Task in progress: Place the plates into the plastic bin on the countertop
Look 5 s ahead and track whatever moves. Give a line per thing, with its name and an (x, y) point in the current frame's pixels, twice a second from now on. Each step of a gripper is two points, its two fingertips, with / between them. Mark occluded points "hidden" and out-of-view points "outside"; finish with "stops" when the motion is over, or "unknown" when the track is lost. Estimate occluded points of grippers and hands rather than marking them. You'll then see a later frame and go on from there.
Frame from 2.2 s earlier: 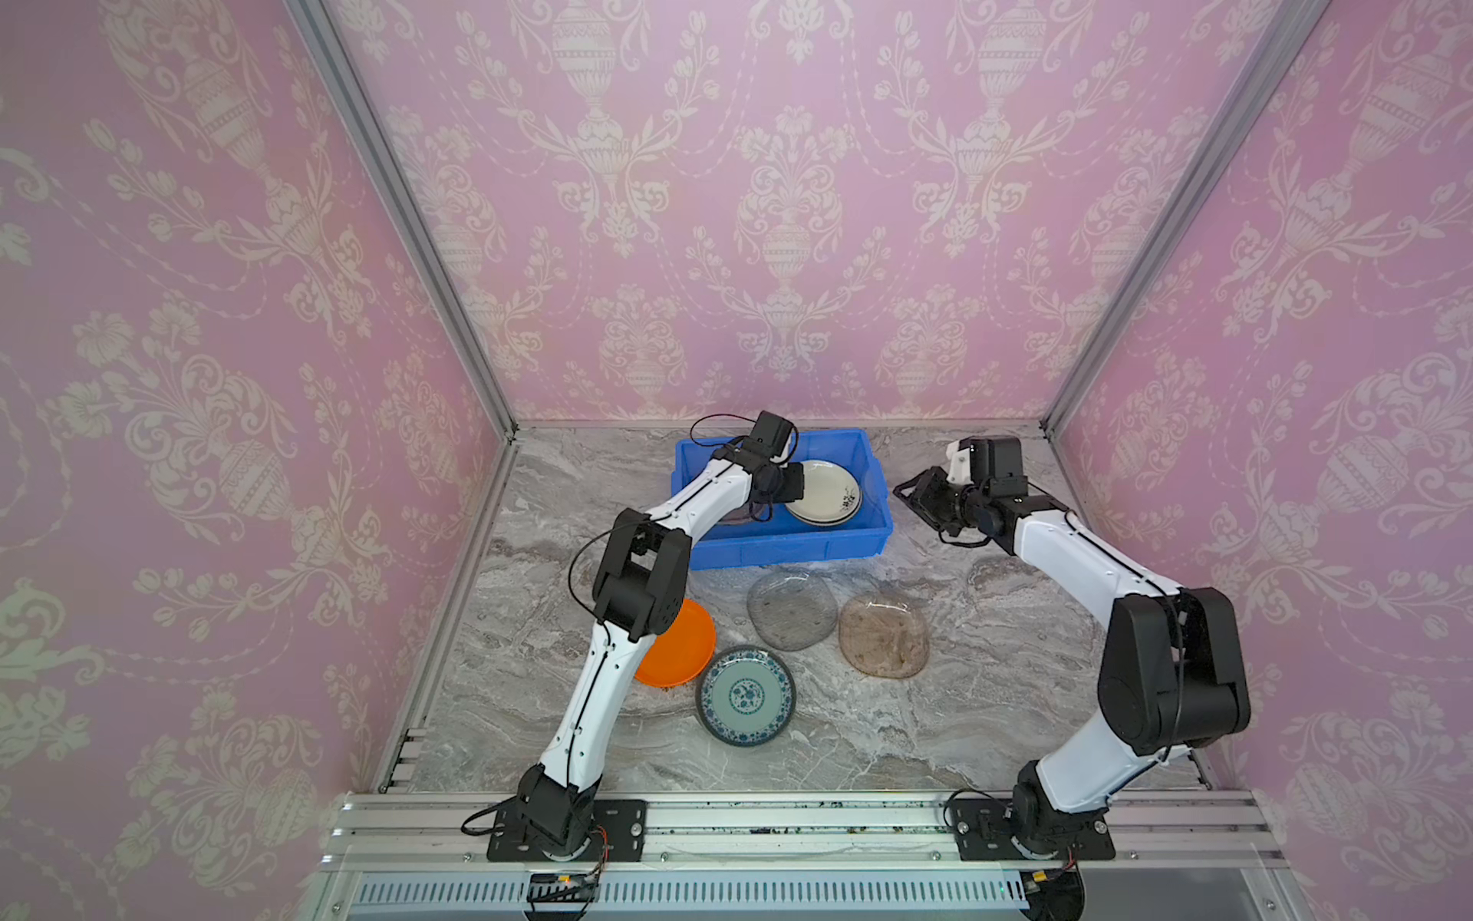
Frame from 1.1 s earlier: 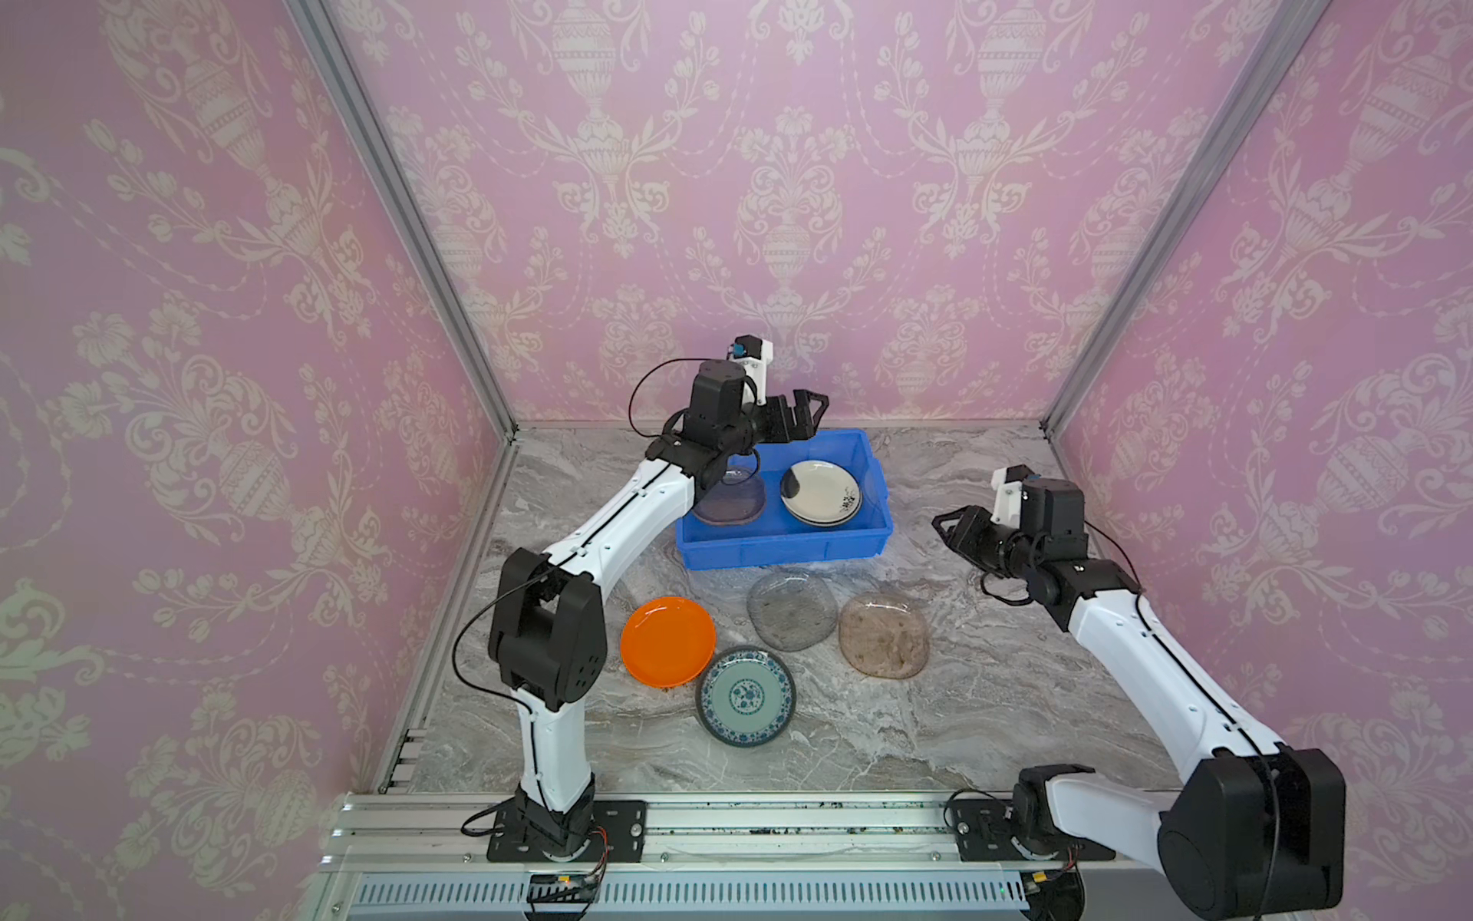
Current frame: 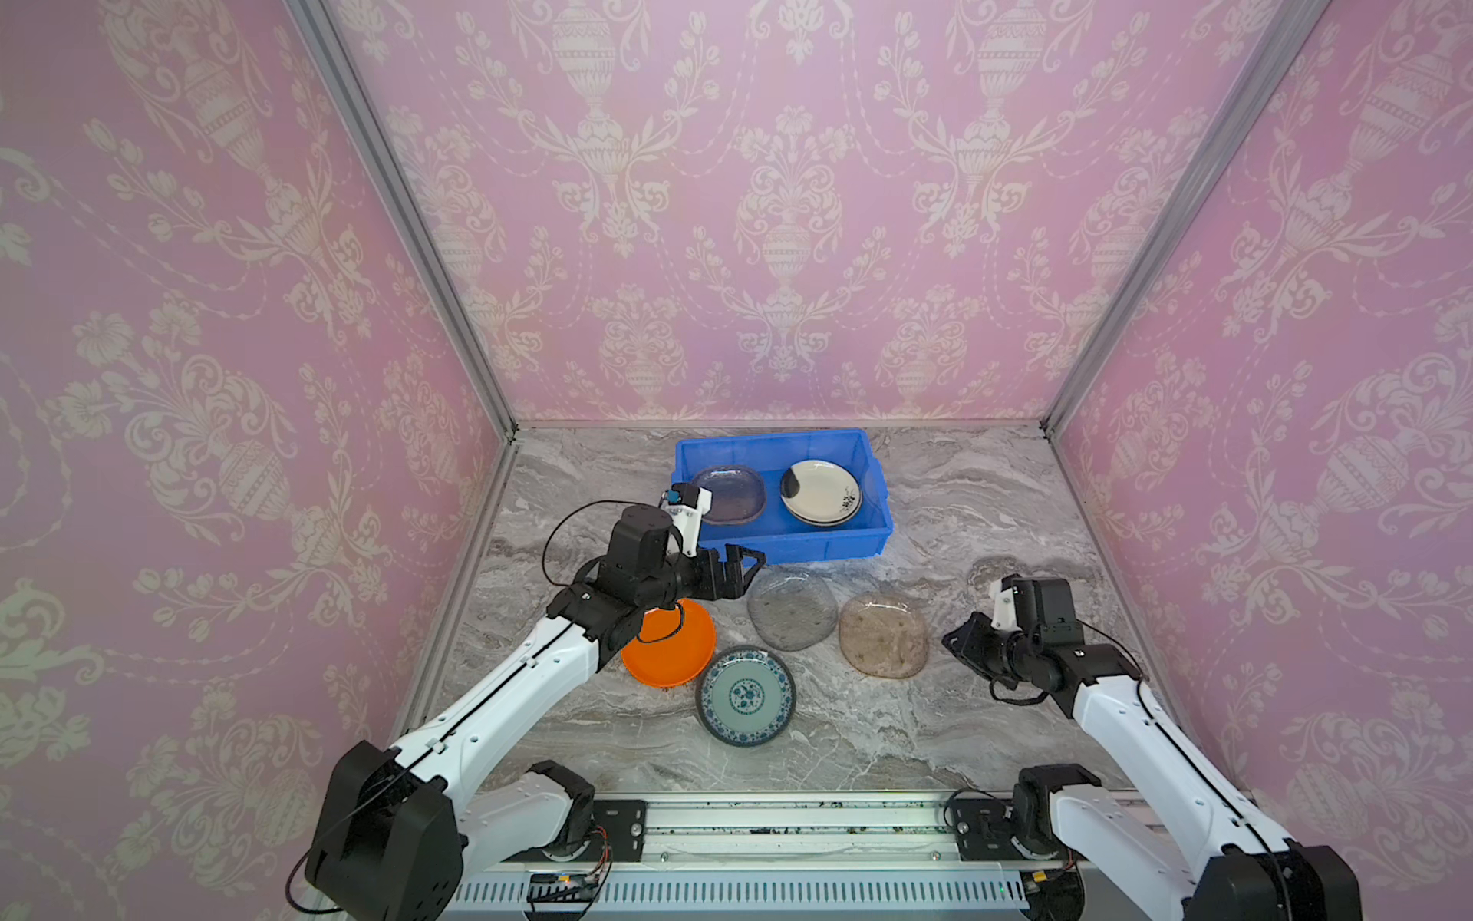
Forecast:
translucent brown plate: (884, 635) (884, 635) (884, 635) (886, 631) (901, 631) (919, 594) (854, 526) (779, 494) (729, 477) (727, 484) (723, 488)
robot's left gripper: (718, 557)/(763, 559) (725, 567)/(767, 565) (726, 568)/(767, 565) (727, 569)/(768, 567) (736, 561)/(776, 558) (723, 512)/(765, 507) (713, 462)/(739, 446) (714, 445)/(738, 429) (710, 456)/(737, 441) (705, 467)/(734, 451) (700, 472)/(732, 456)
robot's right gripper: (944, 640)/(952, 646) (929, 638)/(938, 646) (920, 645)/(929, 652) (919, 646)/(922, 648) (936, 649)/(937, 649) (961, 615)/(961, 615) (889, 518)/(889, 518) (815, 456)/(815, 456) (773, 474)/(773, 474) (767, 484)/(767, 484) (755, 489)/(758, 490)

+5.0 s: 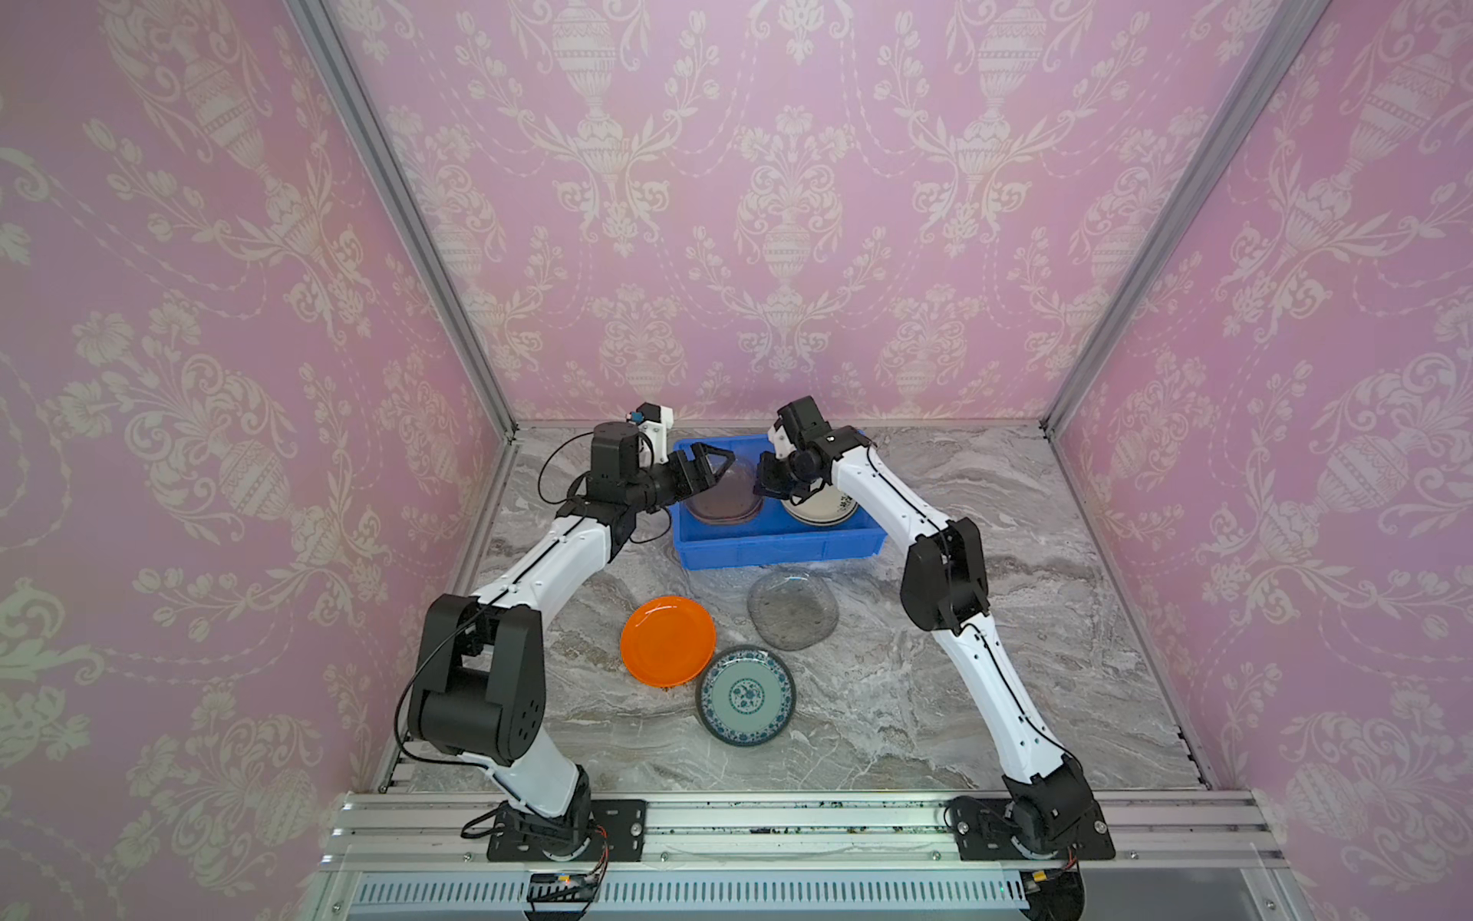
translucent grey plate: (792, 608) (792, 608) (792, 608) (792, 608) (792, 608) (792, 608) (792, 608) (792, 608) (799, 609) (813, 610) (832, 568)
robot's left gripper: (701, 472)/(732, 456) (700, 471)/(732, 456) (709, 473)/(745, 457) (694, 464)/(738, 451) (695, 462)/(740, 451) (715, 490)/(761, 481) (718, 507)/(762, 500) (721, 512)/(764, 507) (720, 518)/(763, 514) (724, 521)/(766, 517) (737, 535)/(767, 529)
robot's right gripper: (755, 489)/(757, 490) (752, 479)/(771, 484) (749, 448)/(774, 454) (754, 455)/(793, 455) (788, 488)/(828, 487) (847, 571)/(885, 570) (838, 610)/(859, 611) (827, 611)/(841, 612) (827, 608)/(830, 608) (847, 610)/(847, 610) (874, 572)/(874, 572)

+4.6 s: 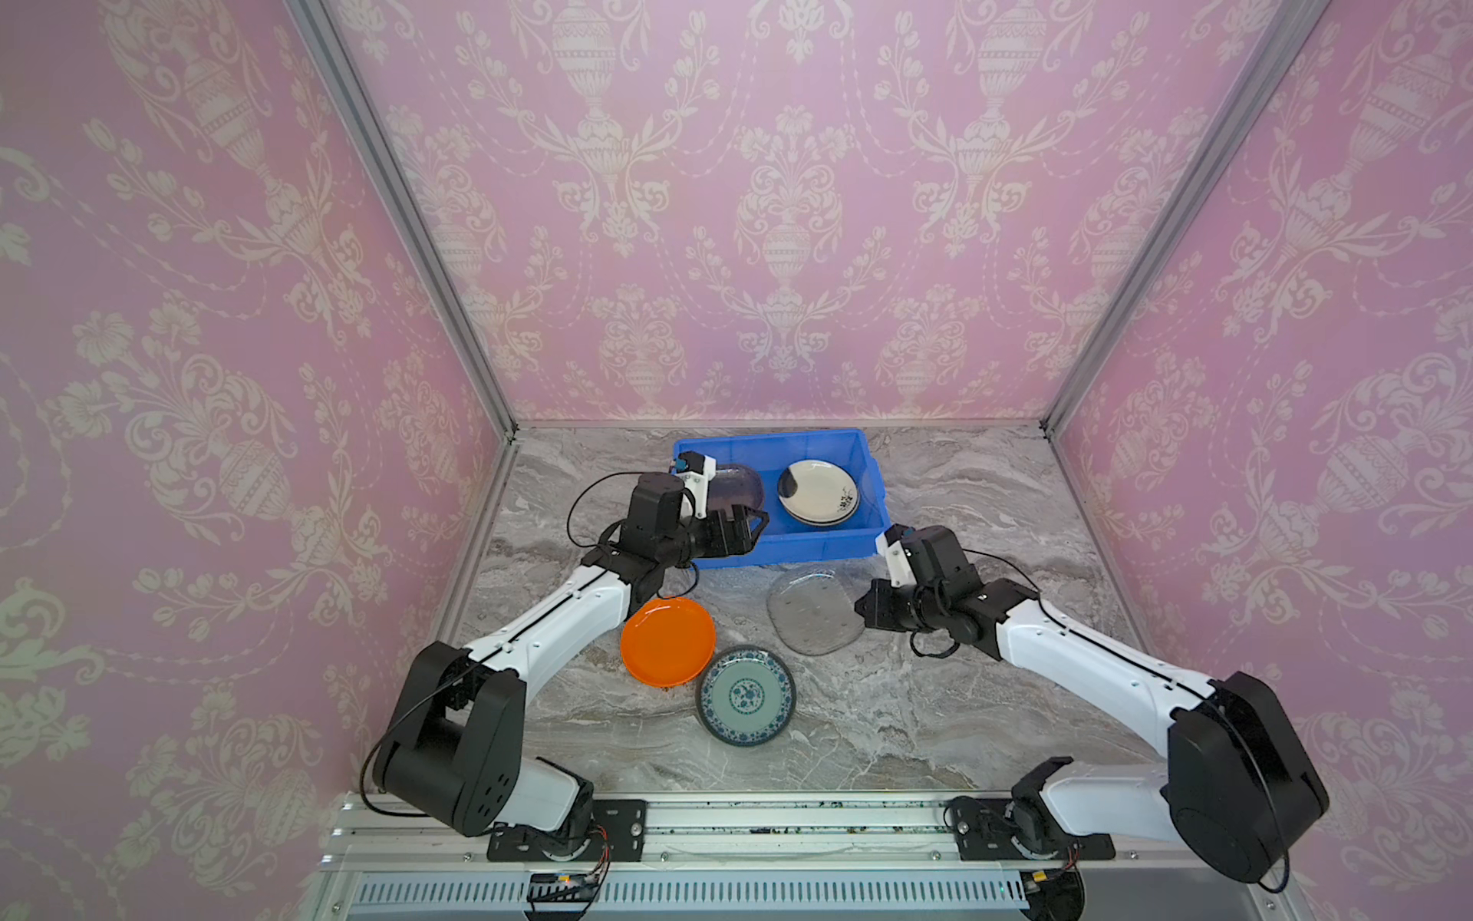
translucent grey plate: (817, 610) (829, 557) (817, 548) (806, 541) (802, 545) (800, 551) (791, 524) (771, 478) (747, 463) (731, 480) (725, 479)
robot's left gripper: (726, 522)/(767, 519) (740, 537)/(767, 530) (754, 542)/(774, 535) (763, 545)/(772, 541) (767, 545)/(769, 544) (766, 550)/(768, 549) (741, 535)/(770, 527) (679, 505)/(721, 493) (665, 515)/(707, 502) (655, 516)/(698, 501) (653, 525)/(695, 509)
robot's right gripper: (857, 607)/(857, 607) (871, 561)/(872, 562) (864, 545)/(864, 545) (850, 545)/(850, 545) (832, 536)/(844, 539) (829, 535)/(839, 537) (831, 520)/(832, 520) (815, 465)/(815, 465) (781, 447)/(782, 447) (768, 471)/(769, 471) (752, 465)/(752, 465)

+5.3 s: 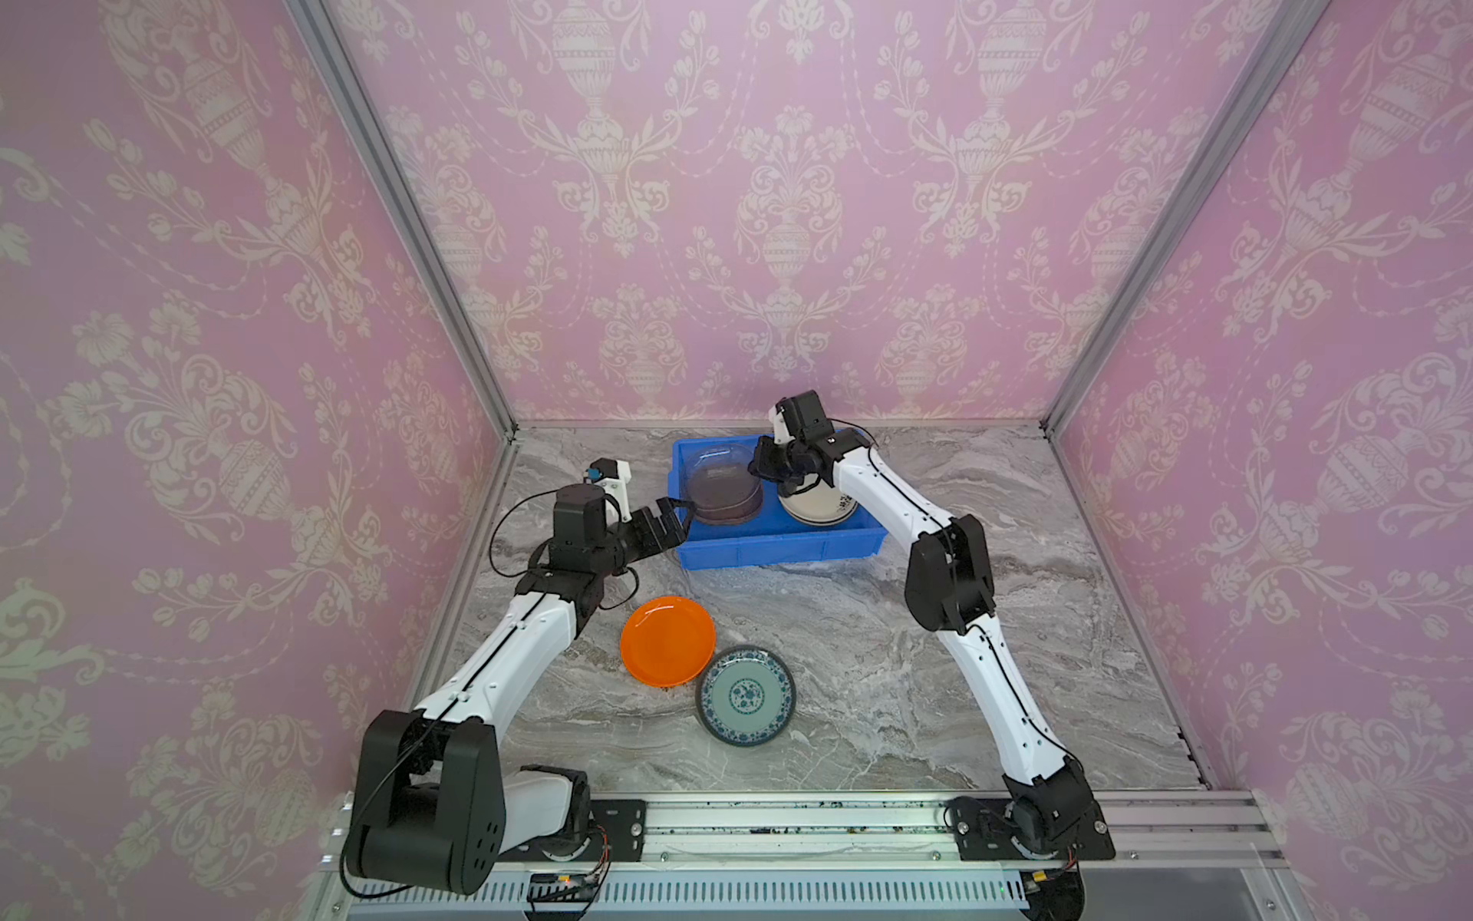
blue-green patterned plate: (746, 695) (746, 695) (746, 695) (746, 695) (746, 695) (746, 695) (746, 695) (746, 695) (746, 695) (753, 695) (782, 693)
robot's left gripper: (652, 524)/(694, 507) (654, 522)/(694, 506) (657, 524)/(696, 506) (658, 521)/(697, 504) (659, 518)/(698, 501) (681, 533)/(721, 519) (703, 598)/(744, 590) (696, 615)/(738, 608) (693, 620)/(736, 612) (691, 621)/(734, 612) (694, 588)/(740, 582)
robot's right gripper: (751, 466)/(752, 466) (749, 465)/(756, 468) (757, 477)/(765, 479) (753, 476)/(761, 477) (773, 467)/(783, 468) (814, 549)/(830, 548) (813, 655)/(828, 655) (784, 680)/(795, 682) (779, 681)/(786, 682) (781, 682)/(783, 683) (810, 690)/(811, 691)

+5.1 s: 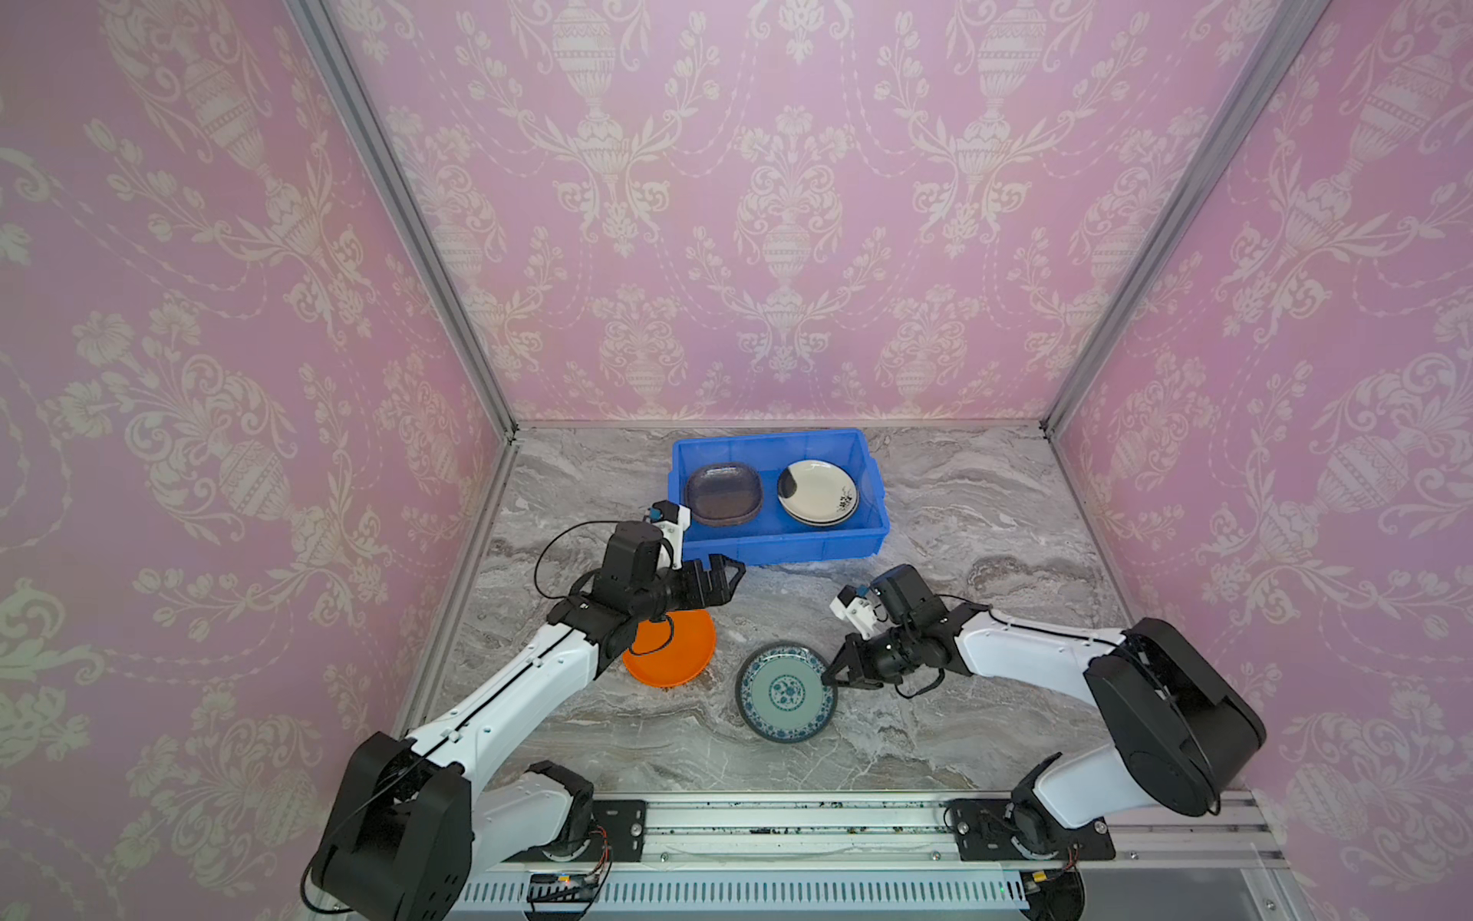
blue-green patterned plate: (787, 693) (795, 605) (791, 570) (789, 563) (804, 540) (823, 499) (822, 479) stops
robot's left gripper: (698, 575)/(744, 570) (714, 555)/(752, 550) (734, 563)/(755, 558) (751, 554)/(753, 554) (764, 529)/(765, 528) (789, 469)/(790, 468) (783, 471)/(785, 470) (782, 482)/(784, 481) (776, 482)/(790, 477) (774, 464)/(795, 459) (784, 469)/(806, 464)
robot's right gripper: (824, 681)/(825, 681) (839, 595)/(840, 595) (828, 566)/(830, 567) (826, 566)/(827, 567) (832, 551)/(844, 558) (909, 529)/(922, 540) (917, 540)/(930, 552) (911, 539)/(923, 551) stops

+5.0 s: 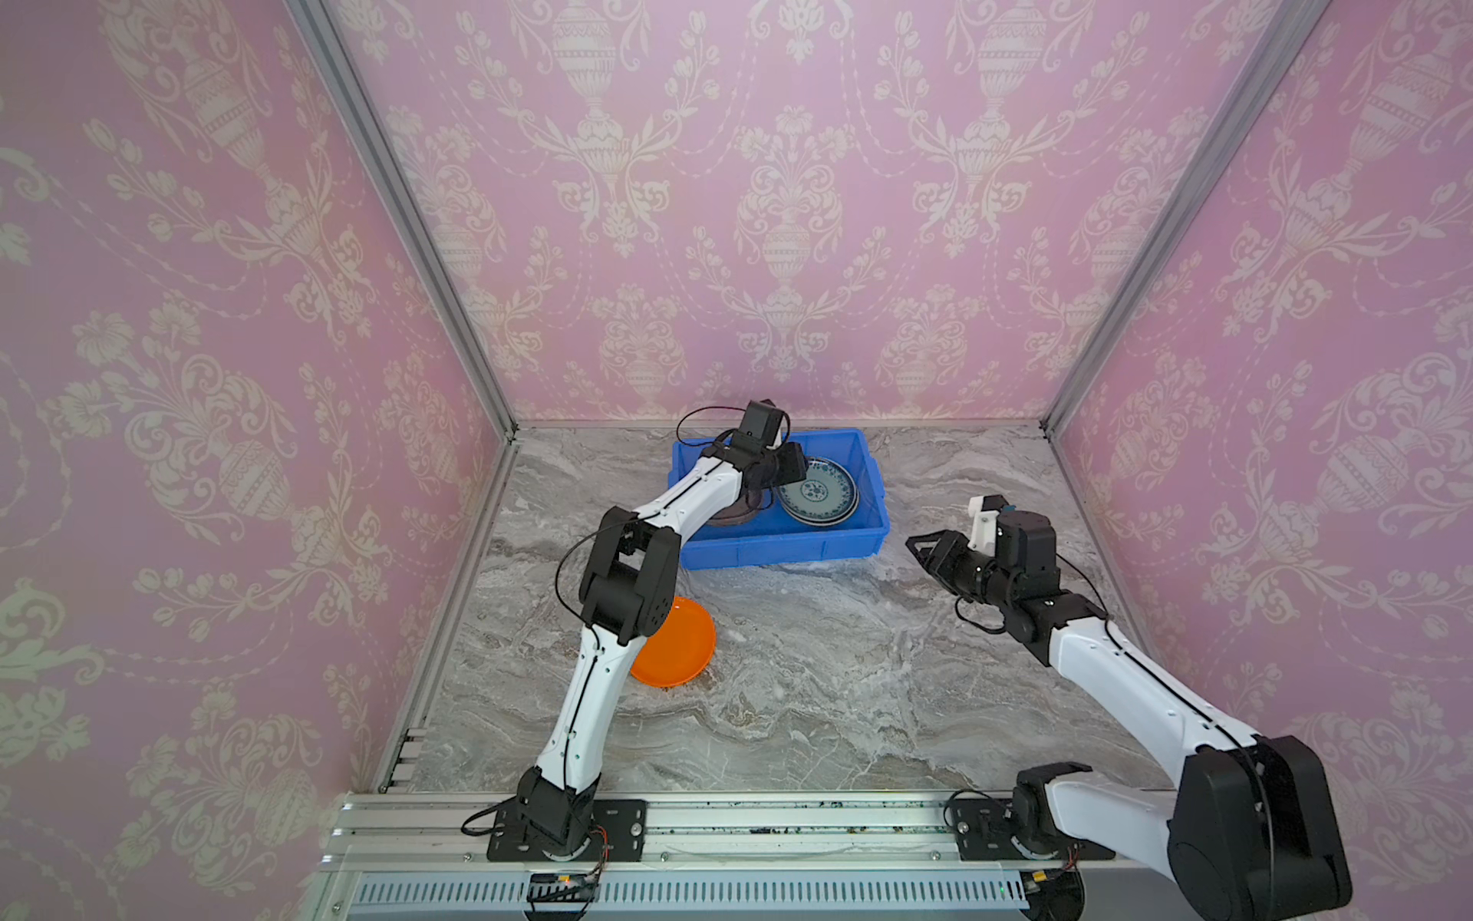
orange plate: (667, 642) (667, 642) (667, 642) (667, 642) (667, 642) (667, 642) (667, 642) (667, 642) (667, 644) (687, 617) (721, 569)
robot's left gripper: (784, 469)/(806, 464) (792, 446)/(818, 440) (765, 485)/(800, 482) (717, 559)/(757, 557) (706, 601)/(741, 593) (659, 605)/(689, 586) (659, 598)/(687, 579) (659, 600)/(687, 581) (660, 602)/(688, 583) (661, 596)/(690, 578) (659, 561)/(693, 549)
robot's right gripper: (907, 541)/(918, 551) (852, 531)/(864, 537) (795, 536)/(808, 539) (745, 596)/(760, 597) (720, 611)/(734, 613) (708, 634)/(721, 635) (707, 640)/(720, 642) (705, 638)/(712, 640) (707, 638)/(709, 638) (711, 637)/(712, 637) (734, 595)/(735, 595)

